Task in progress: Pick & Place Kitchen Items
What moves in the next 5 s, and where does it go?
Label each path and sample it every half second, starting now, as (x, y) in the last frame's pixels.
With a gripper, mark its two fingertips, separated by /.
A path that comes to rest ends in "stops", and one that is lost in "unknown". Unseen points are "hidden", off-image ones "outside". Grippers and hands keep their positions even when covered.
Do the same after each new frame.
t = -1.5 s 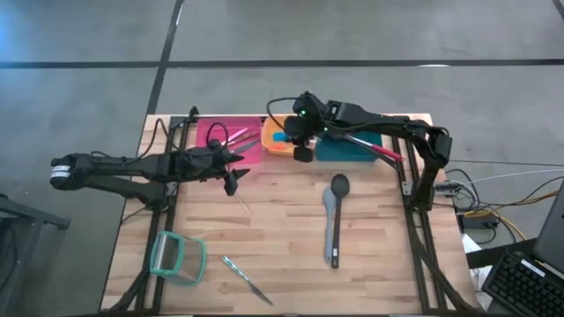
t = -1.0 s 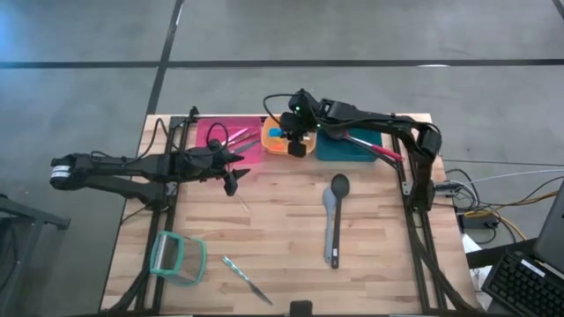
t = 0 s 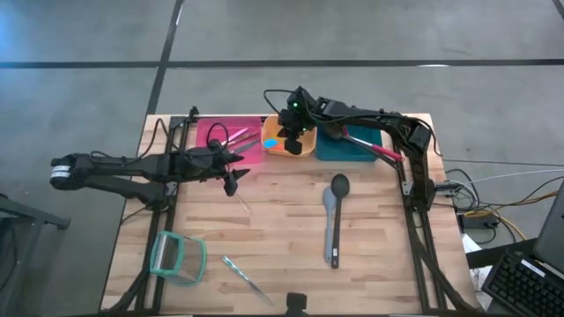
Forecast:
robot's right gripper: (277, 137)/(277, 136) (271, 145)/(271, 145) (281, 150)/(281, 150) (309, 160)/(309, 159) (335, 166)/(336, 166) (342, 195)/(342, 194) (342, 213)/(343, 213) (337, 211)/(347, 206) (329, 209)/(342, 203) (337, 208)/(341, 206) (340, 204)/(343, 202)

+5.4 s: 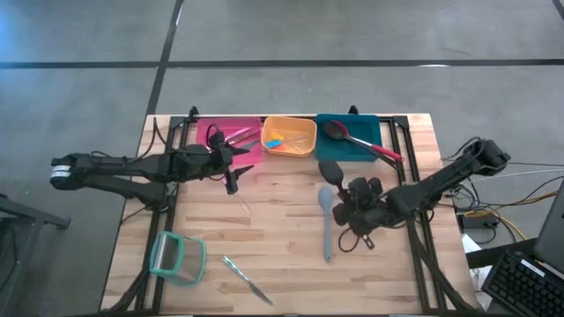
black serving spoon: (345, 201) (337, 184) (317, 183) (320, 181) (321, 180) (321, 180) (320, 181) (316, 181) (310, 186) (305, 210) (301, 224)
robot's left gripper: (249, 151)/(254, 165) (251, 154)/(256, 166) (266, 171)/(266, 184) (274, 178)/(272, 192) (280, 174)/(278, 188) (291, 177)/(289, 191) (290, 187)/(290, 188) (288, 190)/(288, 190) (280, 190)/(280, 190) (270, 215)/(270, 215) (264, 226)/(264, 226)
robot's right gripper: (338, 193)/(340, 191) (327, 175)/(330, 173) (312, 182)/(313, 180) (316, 177)/(317, 176) (315, 178)/(316, 176) (314, 180)/(315, 178) (314, 181)/(315, 179) (314, 186)/(317, 181) (317, 204)/(324, 188) (336, 209)/(338, 194) (331, 226)/(331, 213)

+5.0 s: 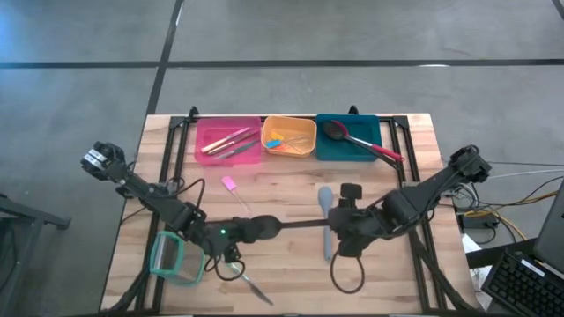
black serving spoon: (301, 224) (300, 223) (300, 220) (300, 218) (314, 194) (331, 164) (349, 135) (354, 141) stops
robot's right gripper: (331, 226)/(331, 213) (330, 231)/(331, 215) (330, 227)/(331, 210) (331, 221)/(331, 216) (352, 206)/(353, 201) (368, 158)/(370, 154) (372, 144)/(374, 140) (378, 150)/(380, 146) (373, 152)/(375, 149) (371, 158)/(374, 155) (367, 153)/(375, 145)

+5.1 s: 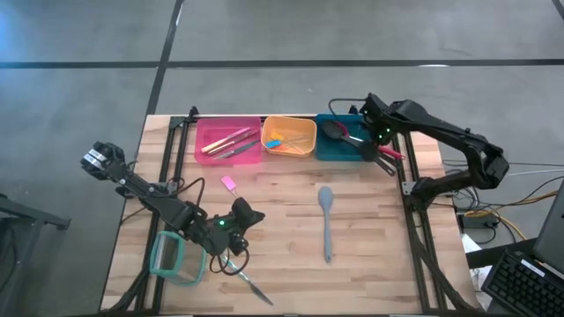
metal table knife: (247, 280) (247, 280) (247, 280) (247, 280) (247, 280) (247, 279) (249, 273) (246, 257) (251, 227) (253, 191) (249, 159)
robot's left gripper: (264, 215)/(263, 217) (260, 217)/(258, 219) (243, 252)/(241, 257) (237, 258)/(234, 268) (232, 258)/(228, 268) (229, 254)/(226, 264) (228, 256)/(225, 263) (232, 249)/(230, 251) (233, 214)/(233, 216) (228, 180)/(227, 183) (223, 156)/(224, 158)
robot's right gripper: (366, 150)/(375, 141) (357, 151)/(362, 143) (355, 156)/(358, 150) stops

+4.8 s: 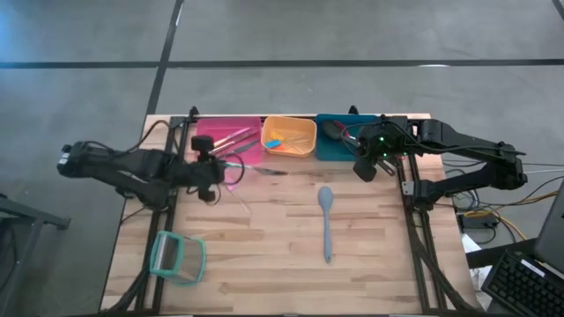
metal table knife: (251, 168) (245, 145) (239, 141) (233, 136) (231, 140) (231, 145) (230, 151) stops
robot's left gripper: (225, 162)/(225, 165) (217, 145)/(218, 148) (212, 147)/(212, 149) (209, 145)/(210, 147) (208, 149)/(208, 151) (206, 153)/(207, 155) (204, 151)/(207, 156) (208, 147)/(211, 152) (222, 161)/(222, 168) (229, 183)/(227, 190) (225, 182)/(225, 189)

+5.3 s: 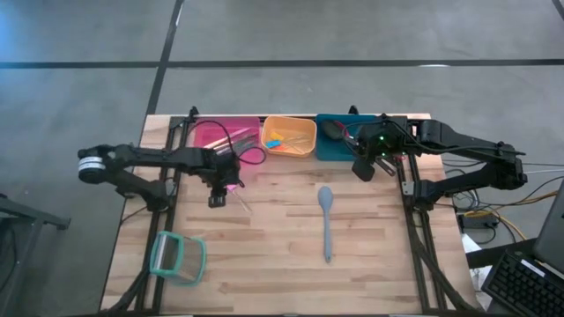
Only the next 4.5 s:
small pink spatula: (234, 192) (234, 192) (234, 193) (235, 195) (236, 192) (235, 188) hidden (264, 177) (271, 164) (276, 146)
robot's left gripper: (225, 186)/(225, 193) (227, 181)/(226, 193) (227, 175)/(226, 187) (232, 180)/(228, 191) (232, 190)/(229, 200) (232, 190)/(232, 191) (245, 182)/(245, 183) (270, 178)/(270, 179) (272, 171)/(272, 172) (276, 144)/(276, 146)
robot's right gripper: (350, 154)/(351, 150) (350, 153)/(351, 151) (349, 155)/(351, 150) (347, 155)/(350, 149) (348, 153)/(349, 150) (348, 153)/(349, 151) (348, 155)/(350, 150) (338, 167)/(339, 164) (323, 181)/(323, 178) (324, 182)/(324, 178)

